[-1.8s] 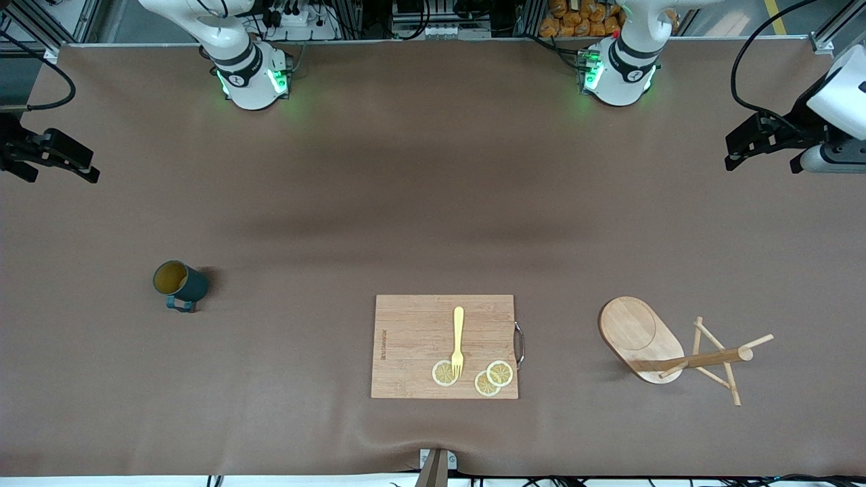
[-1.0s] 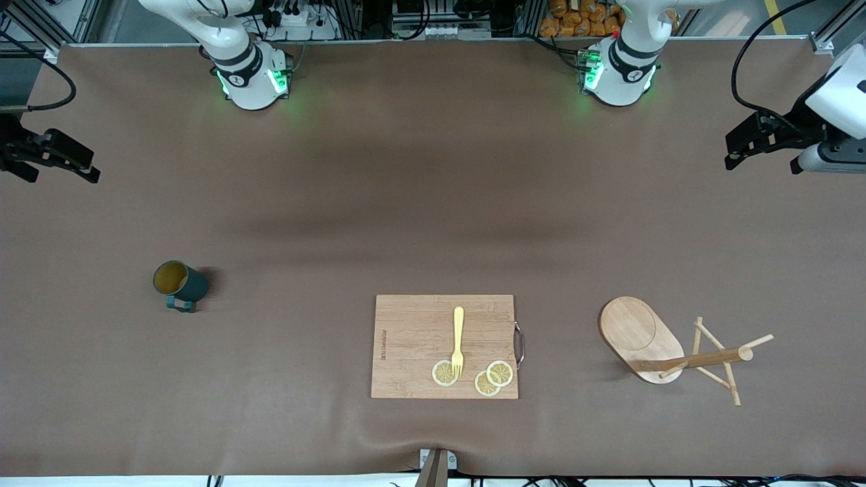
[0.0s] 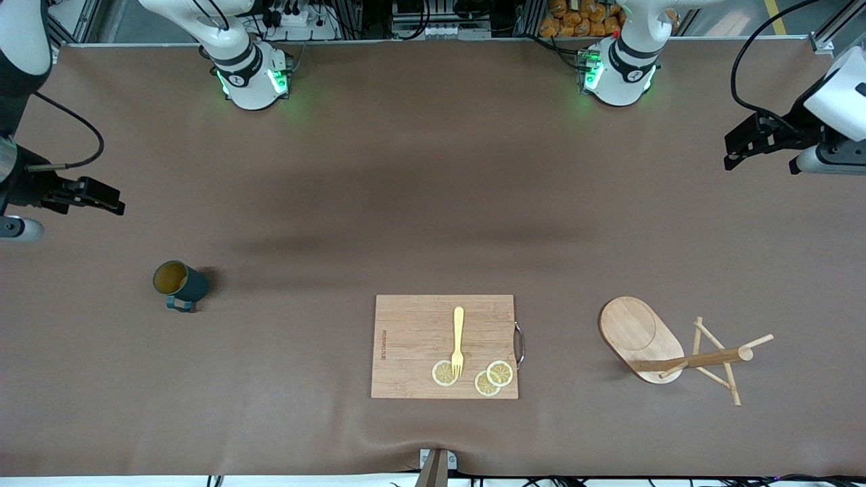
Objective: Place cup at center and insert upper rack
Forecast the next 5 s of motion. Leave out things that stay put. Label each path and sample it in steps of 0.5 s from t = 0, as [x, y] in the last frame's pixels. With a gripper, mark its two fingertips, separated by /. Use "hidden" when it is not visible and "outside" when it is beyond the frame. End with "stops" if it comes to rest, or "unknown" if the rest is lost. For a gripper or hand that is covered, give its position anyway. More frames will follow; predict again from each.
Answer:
dark teal mug: [180, 284] [180, 284] [180, 284] [180, 284] [180, 284] [180, 284] [180, 284] [180, 284] [197, 278] [216, 272] [243, 262]
robot's left gripper: [728, 167]/[788, 170] [707, 181]/[763, 183] [654, 206]/[701, 209] [653, 219]/[698, 220] [674, 224]/[719, 224] [677, 223]/[723, 223] [631, 223]/[676, 227] [584, 230]/[627, 237] [571, 242]/[614, 248] [559, 248]/[601, 250] [564, 252]/[607, 254]
robot's right gripper: [69, 208]/[120, 209] [91, 237]/[140, 238] [114, 259]/[160, 260] [135, 269]/[177, 270] [150, 285]/[190, 285] [154, 287]/[190, 286] [169, 281]/[197, 279] [182, 279]/[200, 278] [192, 279]/[194, 278] [204, 275]/[205, 275] [255, 262]/[256, 263]

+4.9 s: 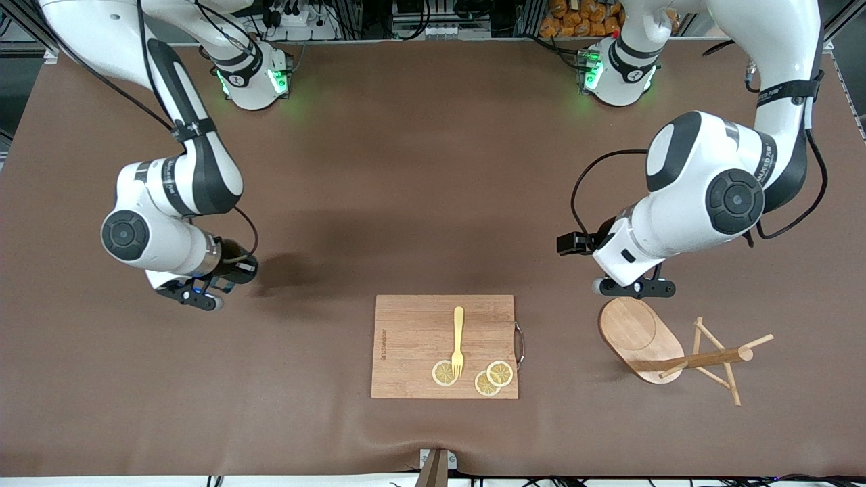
dark teal mug: [231, 266] [283, 247] [335, 227] [369, 217] [394, 211] [419, 206] [435, 205] [444, 204] stops
robot's left gripper: [562, 251]/[605, 253] [565, 253]/[607, 255] [564, 254]/[606, 256] [564, 253]/[606, 258] [562, 252]/[604, 257] [562, 252]/[604, 257] [562, 253]/[604, 257] [564, 258]/[606, 254] [575, 266]/[615, 254] [569, 270]/[605, 250] [529, 267]/[561, 240]
robot's right gripper: [245, 266]/[246, 266] [293, 250]/[295, 251] [339, 234]/[340, 235] [381, 221]/[382, 223] [399, 216]/[399, 218] [426, 216]/[427, 217] [445, 218]/[446, 219] [454, 214]/[454, 216] [453, 212]/[455, 220] [445, 204]/[456, 234] [424, 211]/[433, 246]

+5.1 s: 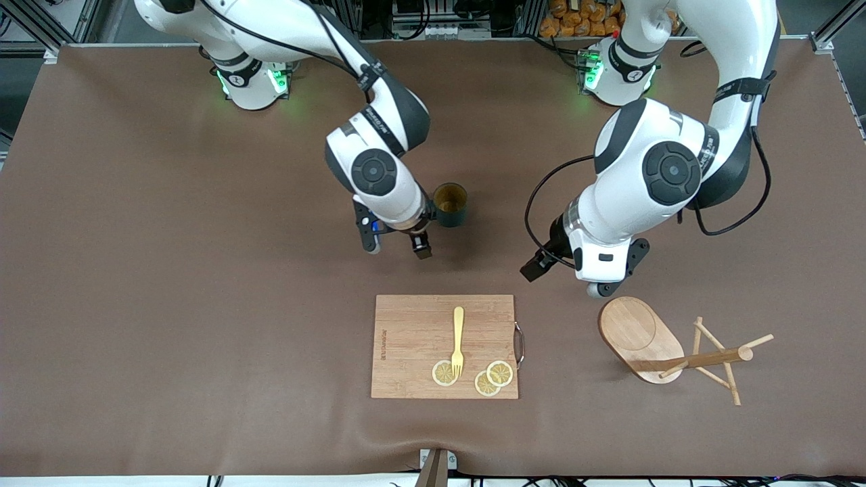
robot's left gripper: [526, 270]/[555, 241] [509, 280]/[529, 244] [464, 266]/[478, 228] [426, 248]/[433, 211] [409, 245]/[415, 210] [406, 244]/[414, 212] [388, 220]/[409, 196] [393, 213]/[420, 194] [398, 216]/[427, 199] [402, 223]/[432, 207] [402, 225]/[432, 210]
robot's right gripper: [418, 212]/[427, 248] [370, 213]/[385, 250] [306, 219]/[330, 253] [213, 224]/[247, 248] [130, 223]/[176, 227] [71, 201]/[126, 200] [50, 200]/[106, 197] [27, 197]/[88, 195] [27, 185]/[88, 182] [32, 185]/[92, 182] [39, 177]/[100, 173]

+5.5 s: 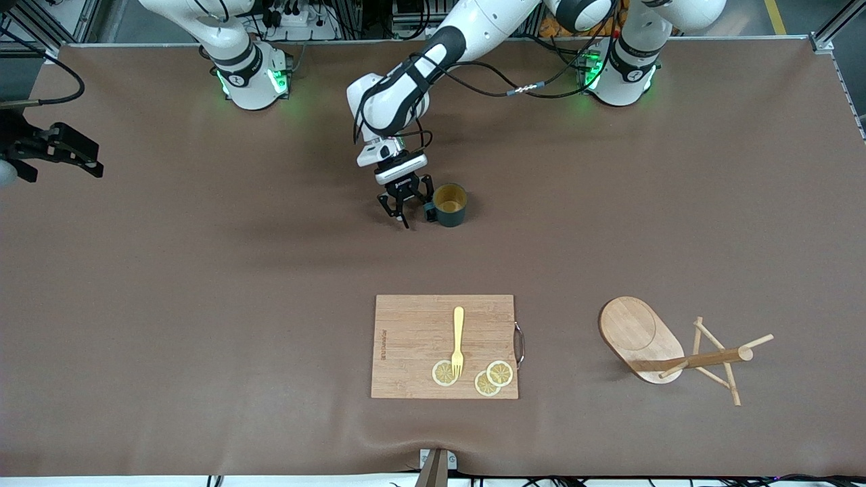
dark teal mug: [448, 204] [441, 207] [440, 208] [454, 212] [482, 219] [512, 226] [535, 231] [539, 228] [554, 226] [587, 236] [630, 252]
robot's left gripper: [408, 226]/[429, 216] [418, 223]/[420, 222] [417, 225]/[418, 224] [427, 229]/[429, 228] [485, 260]/[486, 258] [510, 269]/[511, 267] [497, 248]/[498, 246] [507, 243]/[508, 241] [536, 251]/[537, 249] [568, 264]/[568, 262] [618, 280]/[618, 278]

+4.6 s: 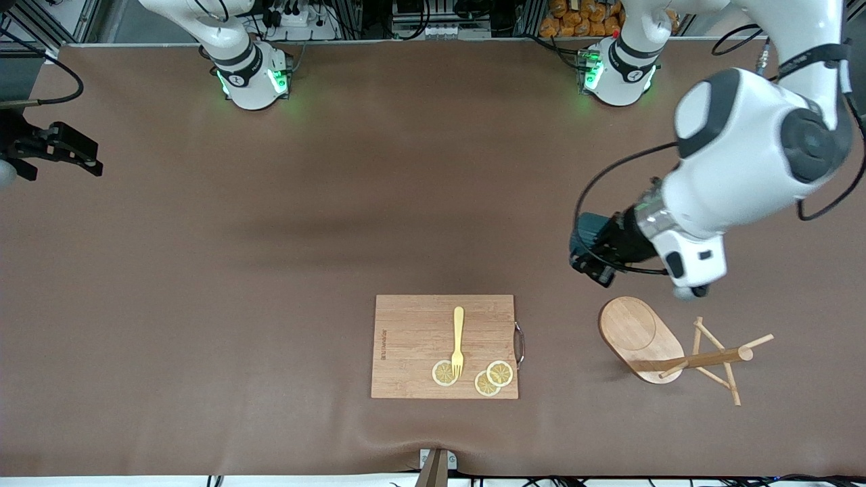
dark teal mug: [594, 238] [638, 256] [668, 267] [681, 278] [678, 288] [680, 300] [691, 314] [698, 325] [698, 329] [696, 337] [694, 340]
robot's left gripper: [576, 267]/[576, 265] [628, 283]/[628, 281] [670, 289]/[670, 287] [671, 284]/[671, 283] [670, 293]/[669, 292] [680, 307]/[680, 305] [700, 324]/[698, 322] [709, 333]/[707, 332] [711, 338]/[709, 337] [719, 343]/[716, 341] [739, 352]/[712, 333]

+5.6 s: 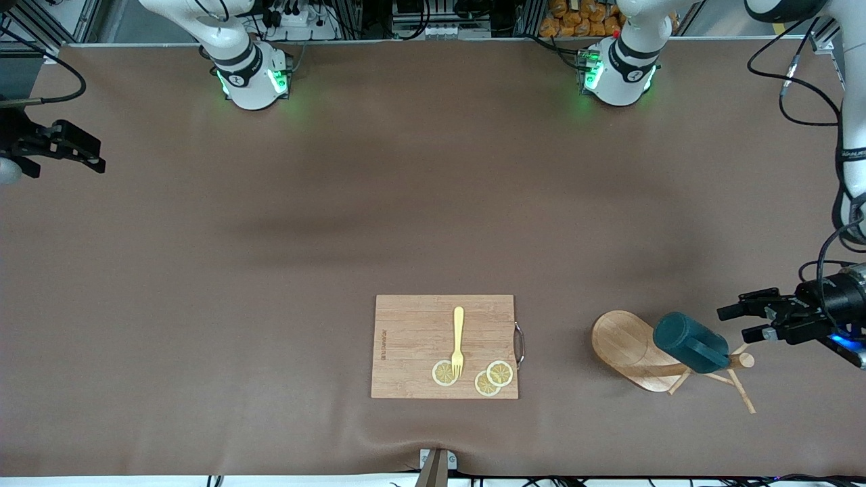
robot's left gripper: [745, 337]/[721, 316] [739, 299]/[739, 284] [710, 267]/[751, 264] [709, 249]/[762, 248] [720, 217]/[776, 215] [707, 184]/[766, 183] [704, 157]/[764, 159] stops

